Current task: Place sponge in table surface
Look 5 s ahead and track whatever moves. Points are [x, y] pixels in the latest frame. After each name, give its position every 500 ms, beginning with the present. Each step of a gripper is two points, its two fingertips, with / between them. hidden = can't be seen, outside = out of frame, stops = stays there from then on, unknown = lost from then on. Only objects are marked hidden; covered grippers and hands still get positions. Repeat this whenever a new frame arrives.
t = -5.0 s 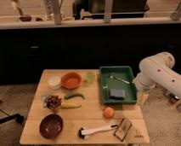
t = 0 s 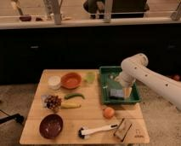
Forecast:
robot's right gripper: [125, 99]/[116, 83] [125, 99]/[115, 83] [123, 98]/[113, 83] [123, 99]/[114, 84] [123, 98]/[113, 83] [122, 99]/[112, 85] [121, 100]/[112, 85] [120, 100]/[112, 87] [120, 101]/[112, 86] [118, 98]/[113, 89] [117, 95]/[114, 91]

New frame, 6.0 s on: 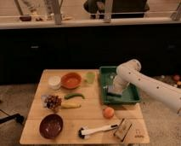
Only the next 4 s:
robot's right gripper: [117, 96]/[113, 90] [119, 100]/[112, 85] [118, 100]/[111, 85] [118, 101]/[111, 86] [117, 100]/[112, 89] [116, 97]/[113, 92] [115, 92]/[115, 91] stops

